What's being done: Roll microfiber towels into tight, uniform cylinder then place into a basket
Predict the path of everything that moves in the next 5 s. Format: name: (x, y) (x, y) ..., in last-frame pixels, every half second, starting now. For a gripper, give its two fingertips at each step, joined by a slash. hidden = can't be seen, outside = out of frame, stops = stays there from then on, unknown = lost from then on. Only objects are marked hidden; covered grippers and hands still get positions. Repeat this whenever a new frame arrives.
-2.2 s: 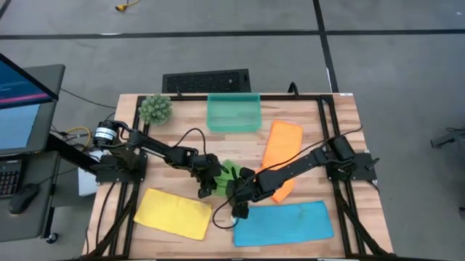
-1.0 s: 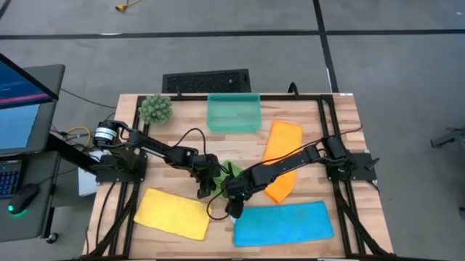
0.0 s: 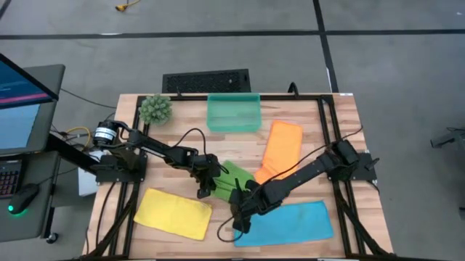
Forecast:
green microfiber towel: (235, 183) (232, 182) (231, 181) (231, 181) (229, 181) (228, 181) (228, 181) (227, 181) (226, 180) stops
robot's right gripper: (237, 213)/(240, 204) (231, 205)/(233, 197) (229, 201)/(231, 194) (232, 204)/(233, 197) (231, 203)/(235, 192) (231, 198)/(233, 189) (230, 201)/(231, 194) (233, 195)/(234, 188) (232, 197)/(233, 185) (233, 195)/(234, 183) (232, 188)/(232, 188)

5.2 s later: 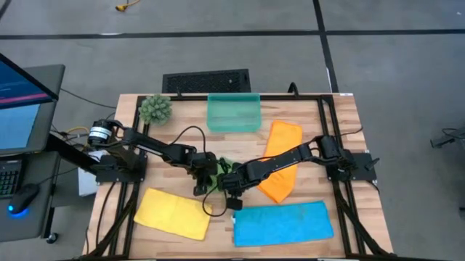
green microfiber towel: (223, 178) (219, 185) (217, 187) (215, 190) (217, 192) (221, 195) (222, 198) stops
robot's left gripper: (211, 181)/(210, 184) (204, 172)/(204, 174) (199, 167)/(198, 169) (195, 177)/(194, 180) (198, 197)/(197, 199) (201, 199)/(200, 202) (205, 194)/(204, 196) (208, 189)/(207, 191) (218, 190)/(217, 192) (226, 192)/(225, 194) (223, 188)/(222, 190)
robot's right gripper: (231, 192)/(232, 191) (228, 198)/(228, 197) (228, 202)/(228, 201) (222, 204)/(222, 203) (222, 203)/(222, 203) (219, 203)/(219, 203) (222, 208)/(223, 208) (226, 211)/(226, 210) (228, 211)/(228, 211) (231, 212)/(231, 212) (234, 212)/(234, 212)

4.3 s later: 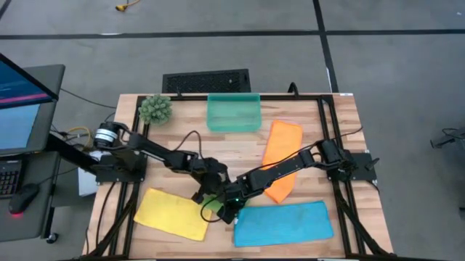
robot's left gripper: (224, 193)/(222, 195) (226, 187)/(225, 189) (220, 190)/(219, 191) (218, 188)/(218, 189) (224, 194)/(223, 195) (228, 188)/(228, 189) (226, 180)/(226, 180) (223, 177)/(223, 178) (218, 172)/(217, 173) (204, 179)/(204, 180) (198, 191)/(197, 192)

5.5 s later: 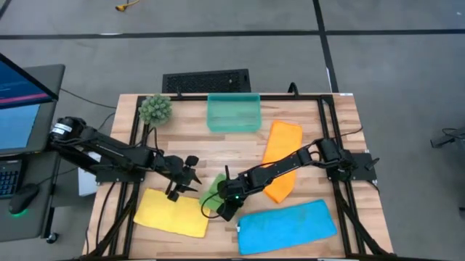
green microfiber towel: (219, 194) (221, 194) (222, 195) (226, 198) (229, 199) (230, 199) (231, 199) (231, 199) (232, 199) stops
robot's left gripper: (202, 185)/(198, 191) (205, 198)/(202, 204) (209, 196)/(206, 201) (213, 196)/(210, 201) (212, 198)/(212, 198) (214, 195)/(214, 195) (216, 194)/(216, 194) stops
robot's right gripper: (227, 211)/(227, 211) (226, 211)/(226, 211) (225, 211)/(225, 211) (224, 212)/(224, 211) (226, 213)/(226, 213) (225, 214)/(226, 214) (223, 217)/(228, 212) (223, 217)/(229, 211) (233, 209)/(238, 202) (241, 212)/(245, 203) (237, 222)/(243, 214)

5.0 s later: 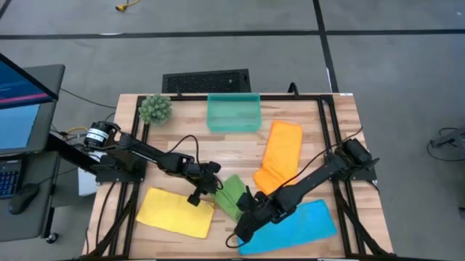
green microfiber towel: (235, 200) (236, 192) (236, 185) (236, 181) (234, 180) (232, 179) stops
robot's left gripper: (217, 192)/(217, 192) (218, 187)/(218, 187) (219, 183)/(219, 183) (219, 181)/(219, 181) (218, 181)/(218, 181) stops
robot's right gripper: (237, 222)/(243, 214) (242, 211)/(246, 203) (243, 205)/(245, 197) (241, 204)/(242, 191) (239, 205)/(241, 192) (239, 200)/(240, 187) (240, 200)/(241, 188) (236, 199)/(238, 187) (235, 199)/(237, 188) (236, 201)/(238, 190) (237, 193)/(237, 192)

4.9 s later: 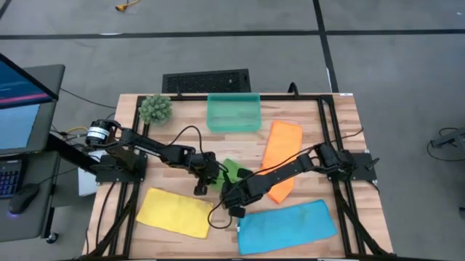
green microfiber towel: (230, 178) (228, 183) (226, 188) (224, 193) (223, 197) (221, 201) (219, 202) (219, 204) (222, 206) stops
robot's left gripper: (217, 179)/(216, 183) (215, 170)/(213, 176) (209, 166)/(207, 173) (206, 176)/(204, 183) (202, 187)/(199, 193) (202, 194)/(199, 200) (202, 197)/(198, 203) (207, 195)/(203, 201) (211, 199)/(207, 205) (212, 200)/(211, 200) (212, 198)/(212, 199)
robot's right gripper: (237, 193)/(237, 191) (237, 194)/(237, 194) (235, 203)/(235, 203) (229, 207)/(229, 206) (225, 209)/(225, 209) (219, 212)/(219, 212) (215, 212)/(215, 212) (214, 213)/(214, 212) (214, 215)/(214, 214) (220, 217)/(221, 216) (219, 219)/(222, 215)

